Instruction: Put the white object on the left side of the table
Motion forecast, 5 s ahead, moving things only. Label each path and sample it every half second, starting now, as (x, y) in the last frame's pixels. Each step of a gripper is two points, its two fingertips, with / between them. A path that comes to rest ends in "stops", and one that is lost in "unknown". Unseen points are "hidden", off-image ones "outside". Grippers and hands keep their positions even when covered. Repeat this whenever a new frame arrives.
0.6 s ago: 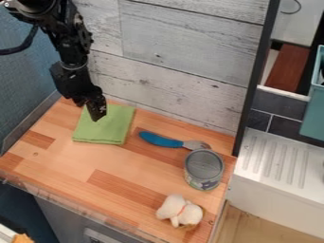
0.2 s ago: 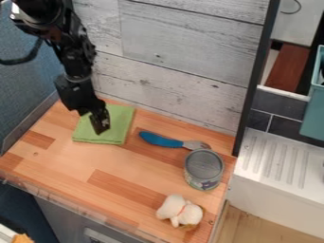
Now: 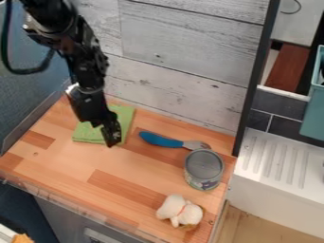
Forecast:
white plush toy: (181, 212) (181, 212) (181, 212) (181, 212) (182, 212) (179, 212) (163, 185) (128, 150) (82, 115) (57, 130) (51, 142)
black robot gripper: (114, 145)/(114, 125) (141, 171)/(143, 150) (168, 197)/(171, 176) (180, 217)/(184, 196) (181, 225)/(185, 205) (178, 222)/(182, 209) (161, 196)/(165, 183) (126, 160)/(130, 148) (81, 123)/(85, 112) (57, 138)/(61, 126) (52, 149)/(56, 137)

